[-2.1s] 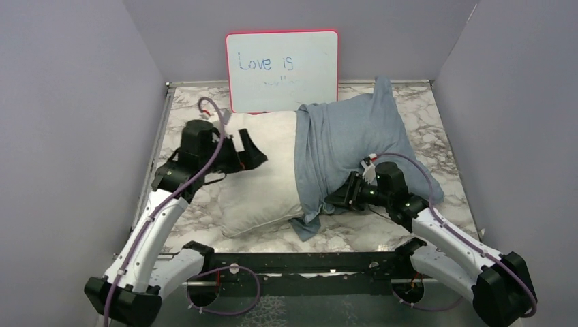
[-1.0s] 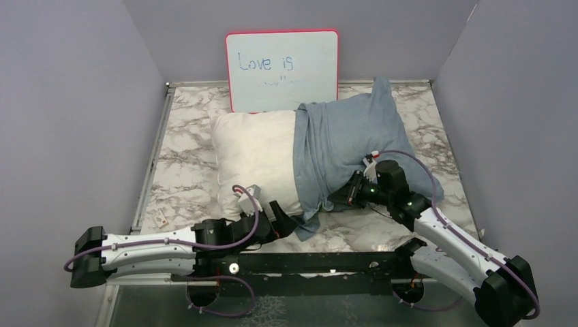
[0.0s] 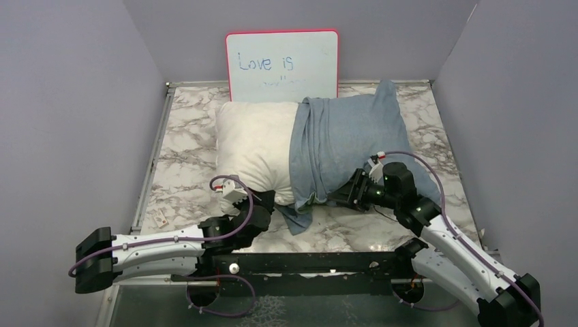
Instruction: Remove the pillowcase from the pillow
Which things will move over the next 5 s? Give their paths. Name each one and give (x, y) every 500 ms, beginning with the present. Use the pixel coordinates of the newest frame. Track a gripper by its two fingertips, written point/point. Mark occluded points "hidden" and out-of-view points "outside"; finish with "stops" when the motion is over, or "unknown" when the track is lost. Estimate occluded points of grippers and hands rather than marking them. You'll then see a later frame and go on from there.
white pillow: (306, 152) (308, 152) (310, 150) (311, 148) (312, 146) (310, 147) (305, 149) (303, 149) (303, 150) (300, 152) (296, 159)
robot's left gripper: (272, 191)/(272, 191) (278, 192)/(278, 192) (280, 190)/(280, 190) (274, 180)/(274, 180) (276, 180)/(276, 180) (274, 181)/(274, 181) (262, 180)/(262, 180) (260, 181)/(260, 181) (264, 183)/(264, 183) (262, 182)/(262, 182) (249, 189)/(249, 189)
robot's right gripper: (329, 196)/(336, 201) (317, 198)/(323, 202) (344, 193)/(344, 193) (345, 188)/(355, 193) (348, 191)/(359, 202) (350, 180)/(350, 180) (376, 172)/(376, 172) (349, 174)/(361, 180) (327, 184)/(332, 186) (358, 173)/(358, 173) (355, 172)/(370, 176)

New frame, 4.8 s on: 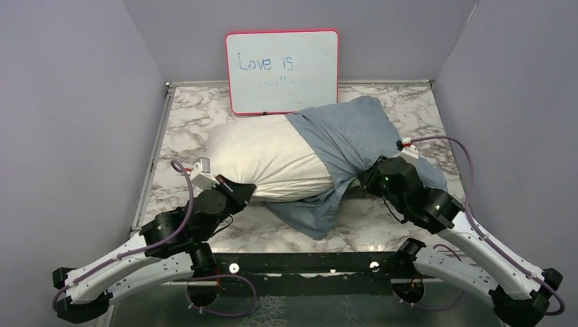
white pillow: (296, 154) (295, 166) (294, 175) (294, 180) (294, 182) (294, 185) (294, 191) (294, 197) stops
blue pillowcase: (352, 156) (354, 171) (354, 177) (354, 181) (354, 182) (352, 183) (348, 185) (345, 188) stops
robot's left gripper: (252, 184)/(252, 184) (254, 204)/(254, 204) (249, 206)/(268, 201) (264, 144)/(294, 146) (261, 126)/(281, 129) (269, 125)/(286, 129) (273, 153)/(273, 153) (265, 161)/(265, 161) (262, 170)/(262, 170) stops
robot's right gripper: (360, 173)/(366, 175) (335, 148)/(352, 145) (310, 156)/(324, 154) (313, 182)/(322, 181) (313, 183)/(322, 181) (311, 180)/(321, 179) (320, 158)/(335, 155) (314, 135)/(338, 131) (303, 128)/(326, 120) (319, 138)/(322, 136) (356, 118)/(356, 118)

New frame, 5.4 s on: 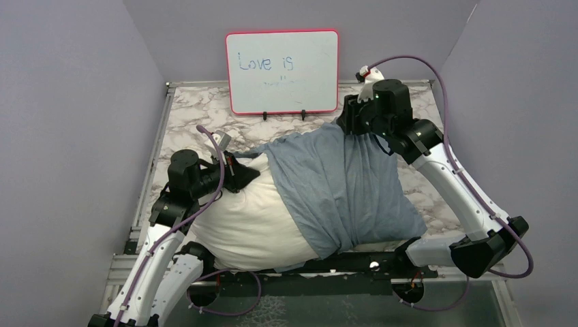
white pillow: (294, 201) (294, 201) (294, 201) (294, 200) (294, 201) (294, 200) (294, 200) (291, 193) (288, 186) (285, 179) (280, 164)
blue pillowcase: (340, 188) (340, 190) (345, 190) (347, 189) (350, 191) (364, 191) (363, 191) (361, 186) (359, 181) (358, 176) (350, 165)
robot's left gripper: (259, 171)/(259, 172) (258, 172)/(258, 172) (259, 172)/(259, 172) (258, 173)/(258, 173) (257, 173)/(257, 173) (258, 172)/(258, 172) (257, 173)/(257, 173) (256, 173)/(256, 173) (255, 168)/(255, 168) (256, 130)/(256, 130) (238, 101)/(263, 102)
robot's right gripper: (336, 121)/(347, 118) (315, 148)/(325, 144) (352, 129)/(352, 129) (340, 120)/(354, 119) (321, 149)/(325, 148) (358, 131)/(358, 131) (328, 139)/(347, 134) (329, 146)/(334, 145) (337, 142)/(357, 138) (350, 176)/(369, 173) (351, 192)/(370, 192)

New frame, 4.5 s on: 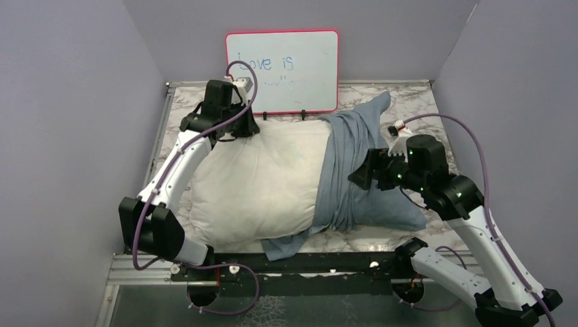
white pillow: (284, 179) (280, 163) (280, 163) (280, 163) (280, 163) (280, 163) (280, 160) (285, 151) (289, 145) (286, 146) (284, 146)
blue pillowcase: (358, 176) (350, 165) (350, 165) (350, 165) (350, 165) (350, 165) (348, 164) (349, 155) (350, 148) (347, 149) (342, 149)
robot's left gripper: (257, 129)/(257, 129) (238, 101)/(263, 101) (248, 165)/(268, 166) (252, 212)/(267, 205) (249, 208)/(262, 194) (263, 211)/(279, 198) (269, 202)/(284, 188) (278, 182)/(278, 182) (300, 165)/(300, 165) (290, 169)/(290, 169) (289, 170)/(289, 170)
robot's right gripper: (350, 177)/(369, 174) (350, 192)/(370, 192) (340, 191)/(358, 196) (338, 187)/(355, 193) (337, 187)/(354, 193) (335, 186)/(352, 193) (338, 183)/(354, 190) (339, 193)/(357, 198) (344, 200)/(357, 208) (357, 171)/(361, 175) (361, 173)/(361, 173)

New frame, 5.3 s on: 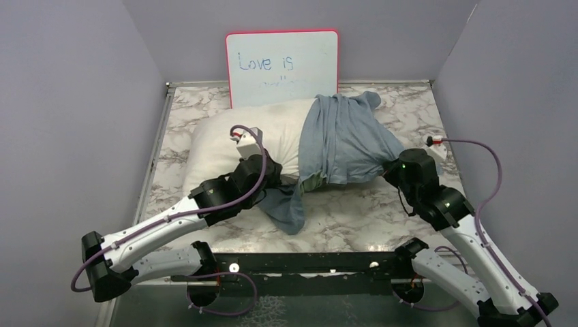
white pillow: (282, 146) (274, 150) (272, 151) (268, 152) (264, 154) (250, 162) (245, 163) (250, 171) (254, 177) stops
blue pillowcase: (339, 149) (332, 153) (329, 157) (327, 158) (326, 160) (320, 170) (316, 177) (317, 185) (317, 191) stops
robot's left gripper: (278, 165)/(278, 165) (267, 161)/(267, 161) (271, 162)/(271, 162) (271, 163)/(271, 163) (256, 172)/(256, 172) (241, 179)/(241, 179) (227, 188)/(240, 183) (232, 158)/(260, 155) (233, 156)/(259, 151) (236, 164)/(259, 158) (237, 166)/(260, 161)
robot's right gripper: (388, 164)/(388, 164) (383, 163)/(390, 167) (334, 180)/(346, 186) (359, 173)/(359, 173) (381, 175)/(381, 175) (379, 171)/(394, 177) (349, 159)/(364, 159) (313, 212)/(324, 210) (329, 171)/(347, 168) (377, 127)/(396, 140) (366, 124)/(379, 140)

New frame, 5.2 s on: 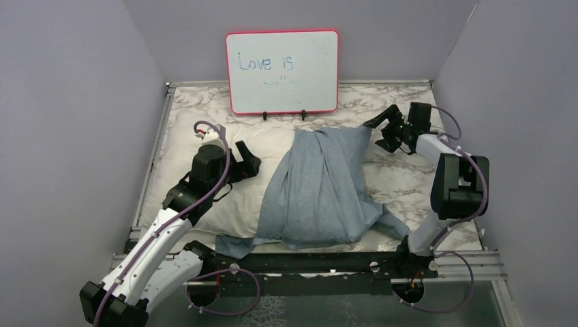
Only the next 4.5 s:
blue pillowcase: (317, 192) (319, 190) (327, 186) (336, 185) (337, 187) (335, 189) (336, 190) (337, 190) (335, 190) (332, 180)
robot's right gripper: (364, 125)/(374, 141) (367, 127)/(367, 127) (419, 121)/(419, 121) (450, 129)/(450, 129) (420, 127)/(429, 141) (390, 161)/(402, 171) (369, 191)/(378, 204) (370, 200)/(377, 217) (366, 194)/(372, 212) (365, 189)/(365, 189)

